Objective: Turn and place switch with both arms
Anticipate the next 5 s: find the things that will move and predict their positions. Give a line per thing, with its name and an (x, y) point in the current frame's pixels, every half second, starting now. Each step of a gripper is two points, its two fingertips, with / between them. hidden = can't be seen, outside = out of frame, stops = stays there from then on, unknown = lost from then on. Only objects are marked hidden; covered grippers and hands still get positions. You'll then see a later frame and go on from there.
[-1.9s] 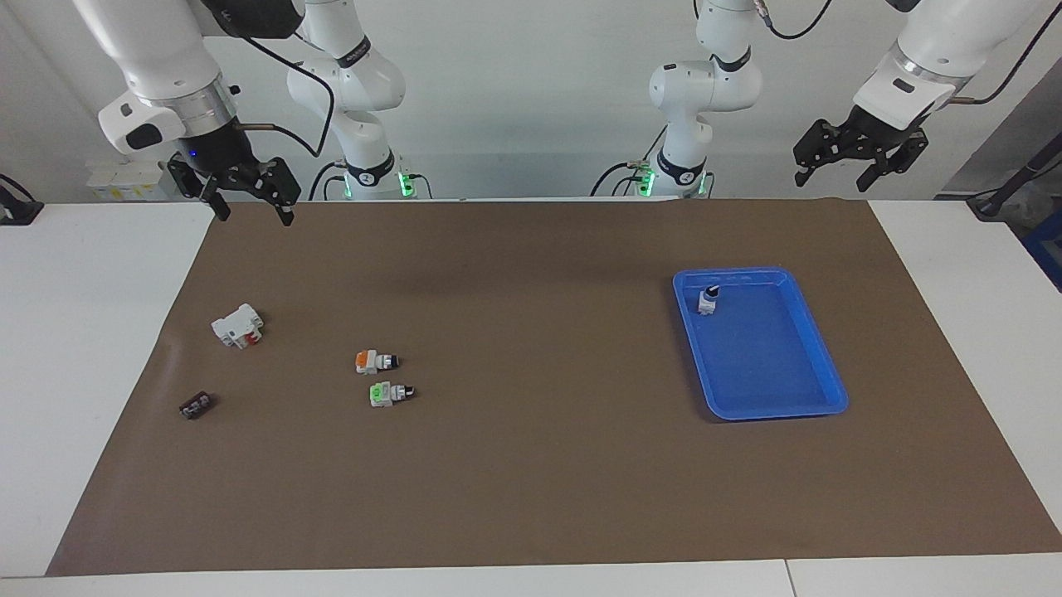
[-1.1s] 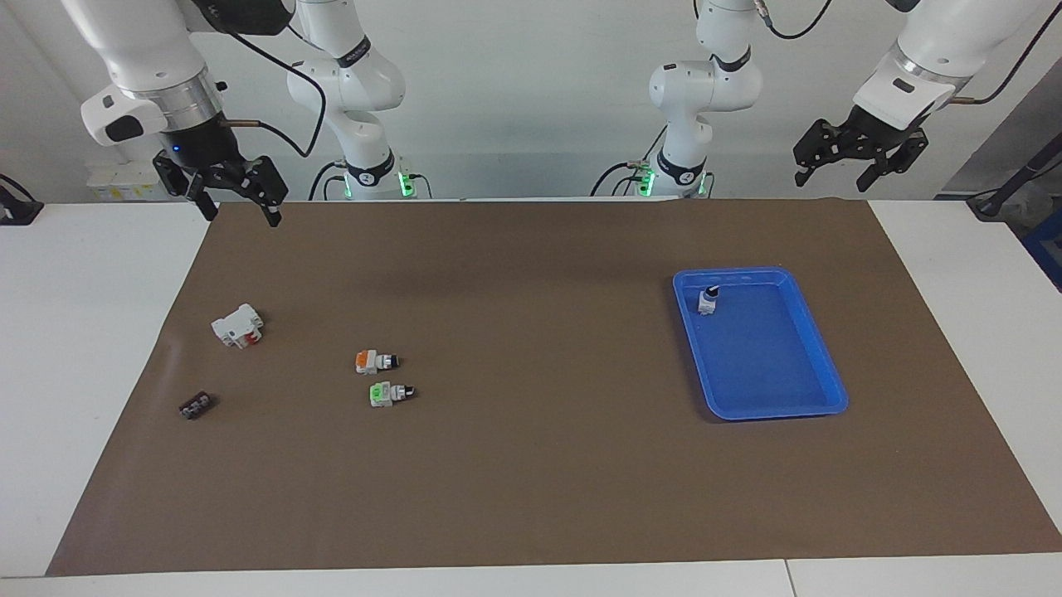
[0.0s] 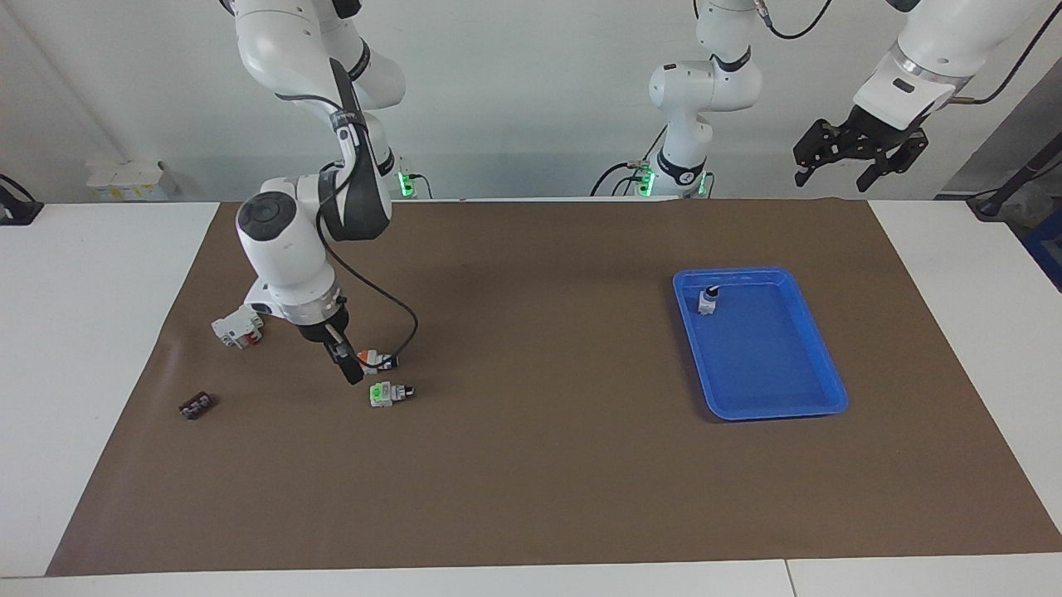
orange and white rotary switch: (375, 362) (375, 362) (375, 362) (375, 361) (372, 356) (367, 347) (406, 315) (457, 275) (536, 237) (592, 234) (609, 235)
robot's left gripper: (803, 181)/(861, 185) (803, 181)/(861, 185) (803, 181)/(861, 185) (803, 181)/(861, 185) (803, 181)/(861, 185) (803, 181)/(861, 185) (803, 181)/(861, 185) (803, 181)/(861, 185) (803, 181)/(861, 185) (796, 180)/(854, 185) (775, 176)/(831, 182)
robot's right gripper: (334, 345)/(355, 379) (353, 335)/(372, 369) (360, 340)/(378, 372) (361, 338)/(380, 370) (366, 340)/(378, 365) (363, 345)/(370, 361) (400, 318)/(406, 335) (451, 272)/(453, 291) (539, 234)/(541, 253) (594, 232)/(594, 251) (614, 233)/(614, 252)

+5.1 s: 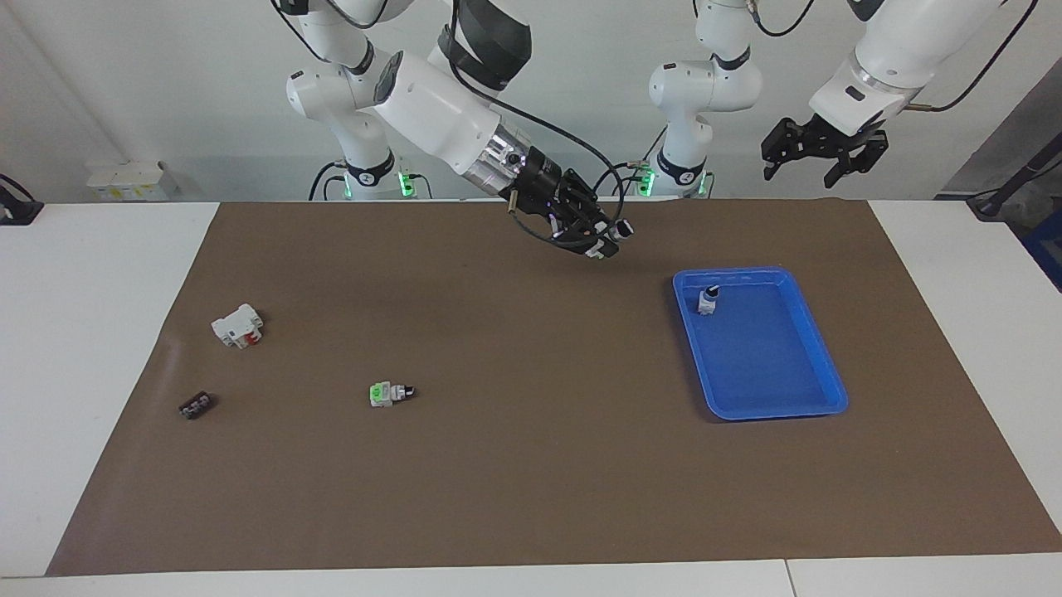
robot's left gripper: (770, 175)/(826, 182) (731, 180)/(776, 197) (714, 196)/(741, 205) (670, 222)/(674, 215) (629, 229)/(631, 225) (626, 240)/(634, 229) (617, 237)/(624, 228) (618, 233)/(626, 225) (623, 230)/(631, 222) stops

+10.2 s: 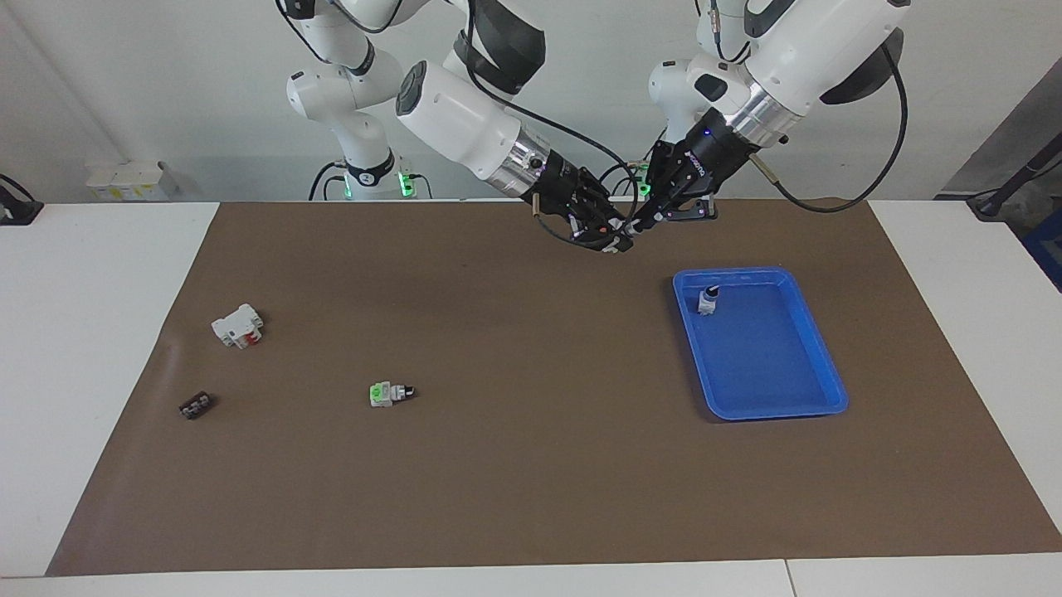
orange and white rotary switch: (626, 232) (653, 253) (690, 277) (738, 300) (768, 310) (749, 303) (736, 299) stops
robot's left gripper: (642, 221)/(645, 226) (675, 237)/(678, 241) (707, 254)/(711, 258) (748, 284)/(752, 287) (782, 294)/(786, 297) (756, 290)/(761, 292) (736, 279)/(755, 290) (744, 264)/(791, 283) (753, 250)/(806, 257) (766, 190)/(825, 196) (779, 182)/(840, 191)
robot's right gripper: (627, 228)/(628, 247) (609, 224)/(610, 255) (551, 232)/(556, 265) (407, 267)/(436, 291) (264, 259)/(314, 272) (221, 234)/(274, 245) (212, 226)/(270, 234) stops

